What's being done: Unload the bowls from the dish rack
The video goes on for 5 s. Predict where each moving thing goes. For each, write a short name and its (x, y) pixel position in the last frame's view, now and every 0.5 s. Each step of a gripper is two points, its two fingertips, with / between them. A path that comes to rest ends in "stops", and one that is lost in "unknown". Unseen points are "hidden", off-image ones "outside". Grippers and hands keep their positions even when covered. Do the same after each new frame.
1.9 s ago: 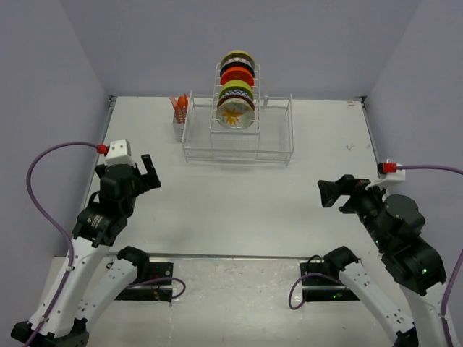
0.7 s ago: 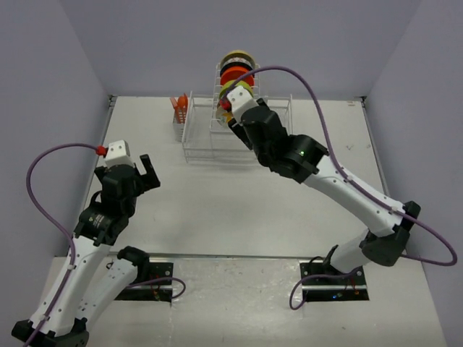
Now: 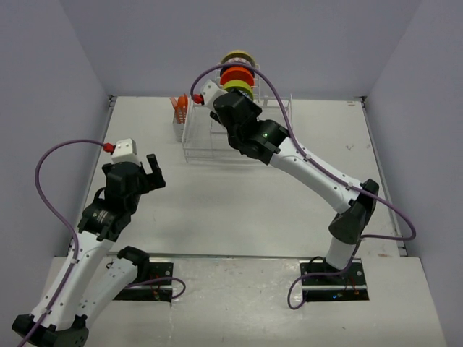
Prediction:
white bowl with orange flowers: hidden hidden (235, 114) (236, 107) (239, 104) (256, 127) (259, 147) (268, 173) (277, 189) (280, 205) (279, 215)
robot's right gripper: (241, 112)/(250, 101) (243, 105)/(245, 102) (245, 102)/(245, 102) (247, 98)/(247, 98) (250, 96)/(250, 96) (258, 103)/(258, 103) (267, 122)/(267, 122) (278, 154)/(278, 154) (276, 195)/(276, 195) (279, 194)/(279, 194) (261, 170)/(282, 165)

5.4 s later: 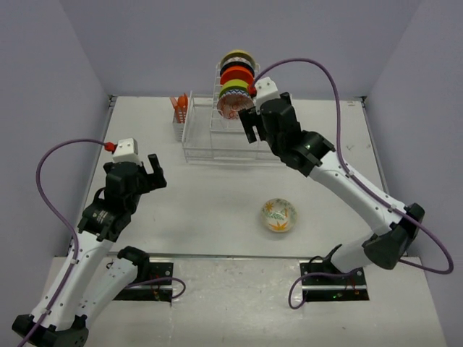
red patterned bowl: (236, 105) (236, 105) (236, 105) (235, 104) (235, 102) (233, 99) (234, 108) (234, 156) (233, 205) (228, 213) (227, 213)
robot's right gripper: (252, 123)/(278, 113) (249, 108)/(261, 98) (247, 100)/(250, 96) (249, 97)/(249, 97) (248, 97)/(249, 97) (251, 91)/(251, 91) (256, 100)/(256, 100) (270, 137)/(270, 137) (248, 201)/(248, 201) (243, 210)/(244, 210) (241, 203)/(255, 197)

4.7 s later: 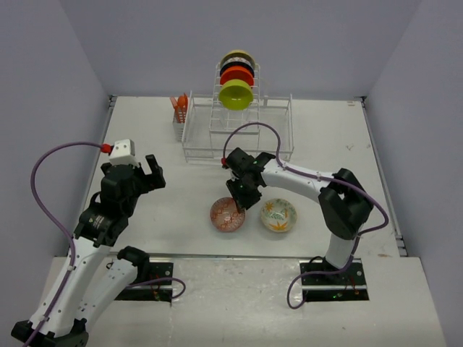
robot's left gripper: (132, 173)/(160, 168) (133, 173)/(162, 169) (175, 107)/(206, 112) (210, 79)/(236, 95) (221, 83)/(238, 101) (226, 82)/(233, 91) (230, 84)/(231, 85) (230, 85)/(230, 85) (229, 86)/(229, 86) (231, 85)/(231, 85) (227, 84)/(227, 84)
robot's right gripper: (240, 211)/(246, 208) (245, 195)/(262, 187) (274, 198)/(298, 189) (288, 208)/(310, 197) (294, 210)/(315, 199) (293, 210)/(315, 199) (293, 210)/(315, 199) (297, 211)/(317, 199) (299, 210)/(320, 197) (300, 206)/(322, 194) (295, 203)/(318, 192)

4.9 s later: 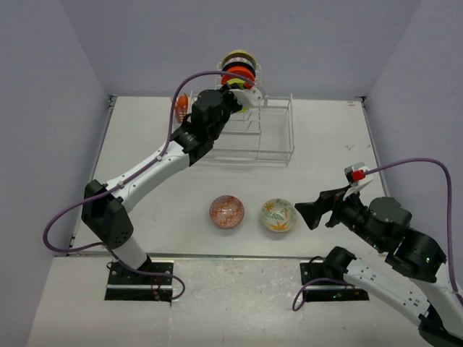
lime green bowl: (236, 95) (219, 99) (187, 132) (177, 189) (186, 193) stops
robot's left gripper: (227, 85)/(227, 85) (218, 84)/(218, 84) (167, 134)/(167, 134) (161, 195)/(161, 195) (161, 207)/(180, 192) (148, 163)/(173, 154) (116, 175)/(146, 168) (111, 179)/(141, 171) (116, 177)/(145, 171) stops
robot's right gripper: (296, 203)/(319, 192) (292, 201)/(316, 190) (290, 198)/(314, 186) (285, 199)/(307, 186) (280, 198)/(303, 185) (257, 136)/(283, 126) (244, 81)/(255, 74) (246, 76)/(253, 70) (250, 76)/(252, 75) stops

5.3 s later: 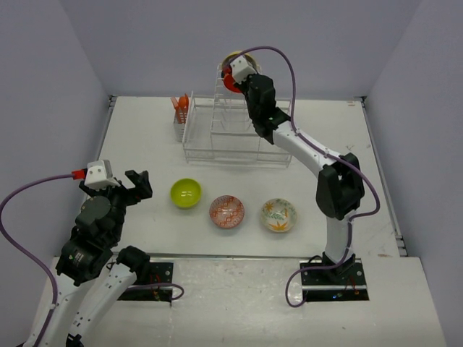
orange bowl: (239, 80) (242, 82) (242, 77) (242, 107) (241, 141) (238, 160) (212, 163) (186, 171) (182, 179) (183, 187) (184, 191)
robot's left gripper: (116, 177)/(145, 171) (116, 177)/(146, 171) (117, 177)/(146, 171) (137, 158)/(166, 157) (205, 128)/(232, 140) (213, 145)/(228, 152) (207, 154)/(208, 155) (157, 172)/(158, 172) (171, 181)/(171, 181) (171, 189)/(172, 189) (168, 191)/(178, 188)
robot's right gripper: (255, 74)/(255, 74) (258, 76)/(259, 75) (261, 70)/(262, 70) (259, 73)/(260, 73) (257, 142)/(258, 142) (256, 160)/(257, 160) (233, 161)/(260, 156) (253, 170)/(281, 165) (257, 180)/(284, 174) (255, 181)/(282, 175) (254, 183)/(281, 176)

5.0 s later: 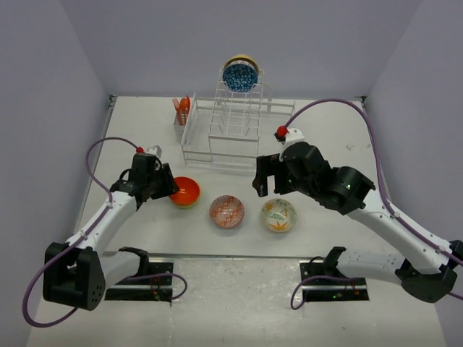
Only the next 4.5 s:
robot's left gripper: (168, 191)/(178, 188) (154, 181)/(178, 176) (119, 171)/(148, 165) stops
robot's right gripper: (254, 183)/(281, 176) (248, 175)/(275, 166) (260, 91)/(277, 84) (252, 82)/(262, 74) (251, 78)/(257, 73) (253, 69)/(254, 69) (253, 70)/(255, 70) (257, 67)/(258, 67) (257, 67)/(258, 67) (258, 62)/(259, 62)

